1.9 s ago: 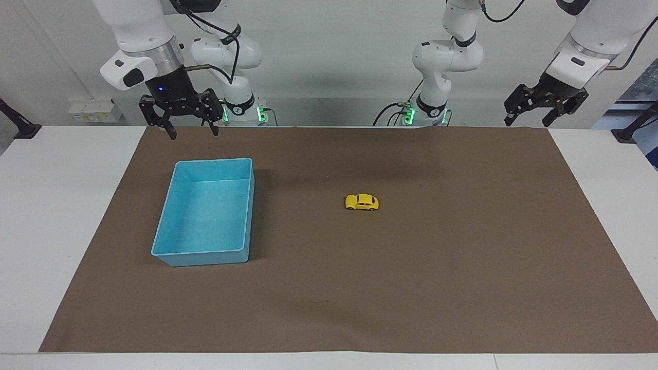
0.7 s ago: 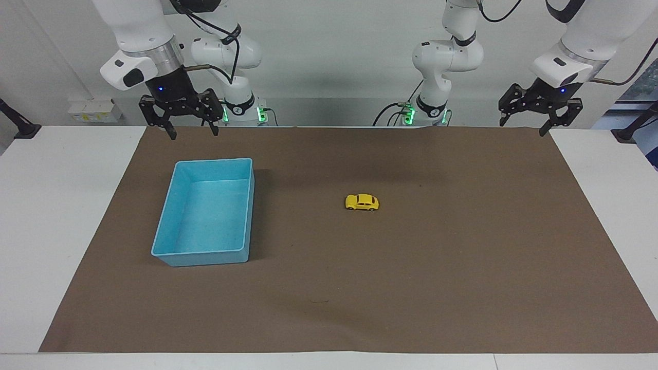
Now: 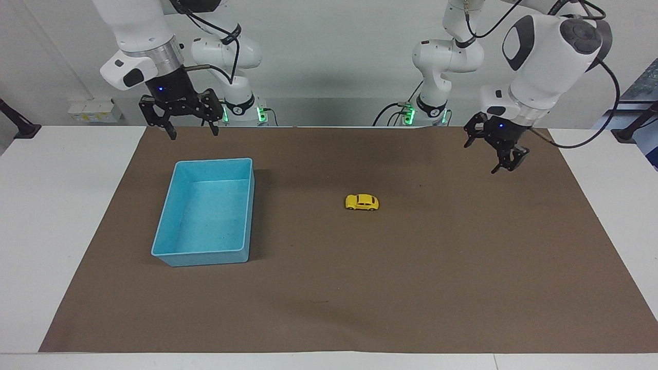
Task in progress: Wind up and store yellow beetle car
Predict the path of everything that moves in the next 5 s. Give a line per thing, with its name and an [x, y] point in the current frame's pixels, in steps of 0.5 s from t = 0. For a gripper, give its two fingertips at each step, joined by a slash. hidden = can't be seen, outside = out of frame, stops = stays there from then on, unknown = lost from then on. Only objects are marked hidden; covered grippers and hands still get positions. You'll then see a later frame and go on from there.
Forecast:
yellow beetle toy car: [362, 202] [362, 202] [362, 202] [362, 202] [362, 202] [362, 203] [363, 205] [366, 205] [383, 205] [401, 206] [408, 207]
robot's left gripper: [470, 146]/[496, 169] [436, 168]/[453, 193] [393, 186]/[404, 210] [371, 189]/[378, 212] [361, 190]/[367, 212] [362, 195]/[366, 212] [363, 199]/[366, 210] [366, 199]/[368, 210] [383, 201]/[386, 211] [403, 202]/[405, 213] [422, 204]/[424, 215]

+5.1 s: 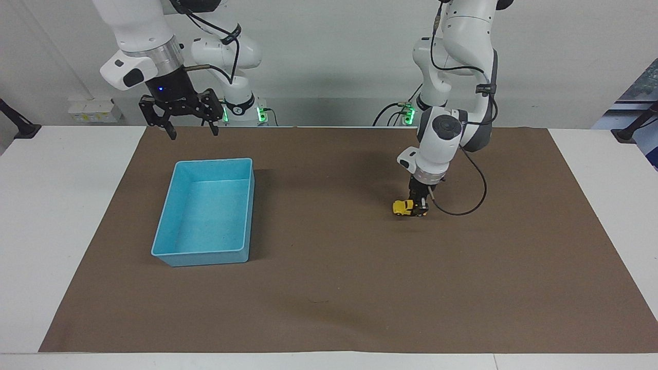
yellow beetle toy car: [409, 208] [431, 210] [387, 208] [295, 200] [277, 198] [269, 200] stops
robot's left gripper: [424, 205]/[427, 215] [438, 205]/[441, 218] [448, 194]/[457, 219] [471, 191]/[496, 213] [487, 190]/[522, 201] [494, 180]/[528, 181] [500, 154]/[535, 153] stops
robot's right gripper: [176, 136]/[215, 133] [176, 136]/[215, 133] [176, 136]/[215, 133] [176, 136]/[215, 133] [176, 136]/[215, 133] [176, 136]/[215, 133] [176, 136]/[215, 133] [184, 137]/[223, 130] [210, 135]/[240, 115] [234, 153]/[252, 129] [259, 177]/[268, 152]

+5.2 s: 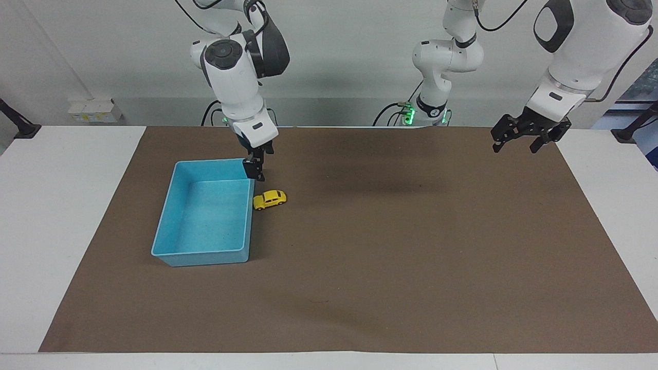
yellow beetle toy car: [269, 200] [269, 200] [269, 200] [269, 200] [270, 204] [276, 206] [262, 200] [237, 198] [221, 201] [212, 205] [216, 210]
robot's right gripper: [263, 184]/[270, 159] [264, 193]/[269, 169] [271, 200]/[273, 178] [274, 209]/[274, 187] [274, 206]/[273, 196] [282, 210]/[282, 199] [272, 201]/[274, 189] [232, 204]/[236, 191] [220, 204]/[223, 192] [212, 211]/[215, 199] [220, 214]/[222, 202]

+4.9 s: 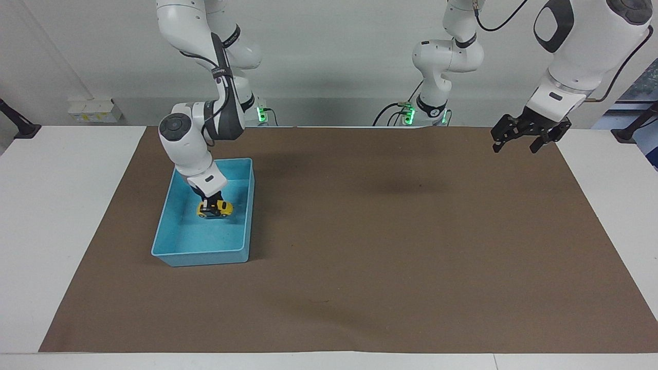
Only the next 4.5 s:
robot's right gripper: [218, 213]/[220, 202] [220, 217]/[223, 200] [210, 214]/[219, 189] [195, 200]/[218, 177] [199, 173]/[232, 159] [197, 150]/[234, 146] [189, 147]/[226, 144] [181, 145]/[219, 142] stops

